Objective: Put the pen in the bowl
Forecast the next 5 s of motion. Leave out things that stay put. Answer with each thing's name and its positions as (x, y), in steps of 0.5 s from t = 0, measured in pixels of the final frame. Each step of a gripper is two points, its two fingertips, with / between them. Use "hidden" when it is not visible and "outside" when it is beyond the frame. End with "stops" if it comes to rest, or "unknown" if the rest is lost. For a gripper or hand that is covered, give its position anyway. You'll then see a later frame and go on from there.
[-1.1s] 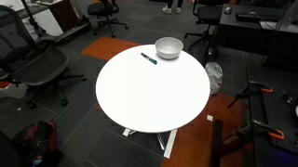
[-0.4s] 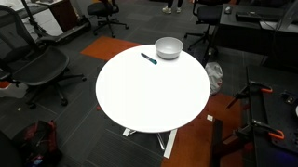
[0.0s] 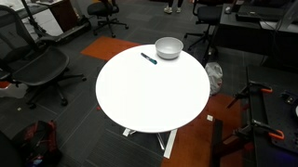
gripper: (228, 3)/(233, 11) (194, 2)/(192, 11) (172, 11)/(165, 19) (158, 21)/(151, 30) (153, 33)/(146, 41) (149, 41)/(143, 50) (149, 46)/(143, 55) (149, 49)/(144, 58) (150, 52)/(144, 61) (149, 56)/(145, 62) (147, 58)/(146, 60)

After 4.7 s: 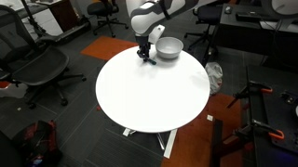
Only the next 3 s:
green marker pen: (148, 59) (144, 53) (142, 47) (151, 35) (161, 24) (169, 34) (168, 48)
gripper: (148, 57)/(146, 61) (146, 57)/(145, 59) (138, 45)/(137, 47) (142, 26)/(141, 28) (159, 23)/(158, 25) (168, 33)/(166, 35) (171, 37)/(167, 40)

